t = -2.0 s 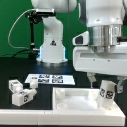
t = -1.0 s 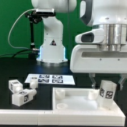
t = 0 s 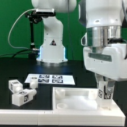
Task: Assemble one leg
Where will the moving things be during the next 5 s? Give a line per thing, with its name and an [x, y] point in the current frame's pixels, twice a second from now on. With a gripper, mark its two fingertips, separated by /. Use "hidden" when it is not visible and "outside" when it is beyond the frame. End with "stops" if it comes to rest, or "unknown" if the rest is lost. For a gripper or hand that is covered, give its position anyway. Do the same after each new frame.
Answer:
gripper: [102, 90]/[108, 92] [98, 89]/[113, 93] [93, 90]/[117, 92] [95, 91]/[116, 92] [100, 91]/[111, 93] [103, 91]/[108, 94] [98, 89]/[116, 94] [94, 90]/[119, 92] [95, 91]/[114, 91] [99, 91]/[110, 92] [101, 89]/[106, 92]

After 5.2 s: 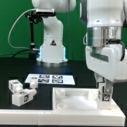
gripper: [102, 89]/[106, 92] [93, 90]/[114, 95] [92, 92]/[116, 93] [99, 92]/[110, 93] [102, 92]/[110, 95] [106, 92]/[111, 95] [95, 92]/[116, 95] [93, 93]/[117, 95] [99, 94]/[110, 95] [99, 94]/[109, 96] [99, 94]/[109, 96]

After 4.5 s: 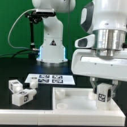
white table leg with tags: [104, 97] [104, 97] [104, 97] [104, 97] [104, 97] [104, 97] [104, 97] [103, 97] [100, 97] [97, 96] [96, 96]
white square tabletop: [83, 101] [83, 101] [83, 101] [82, 101] [82, 101] [82, 101] [82, 101] [81, 100] [80, 100] [78, 99] [78, 99]
gripper: [99, 94]/[109, 96] [99, 94]/[109, 96] [99, 94]/[109, 96] [100, 93]/[107, 96] [102, 93]/[104, 96] [99, 92]/[112, 96] [95, 93]/[116, 96] [92, 93]/[114, 94] [96, 93]/[107, 94] [92, 92]/[102, 94] [87, 91]/[107, 96]

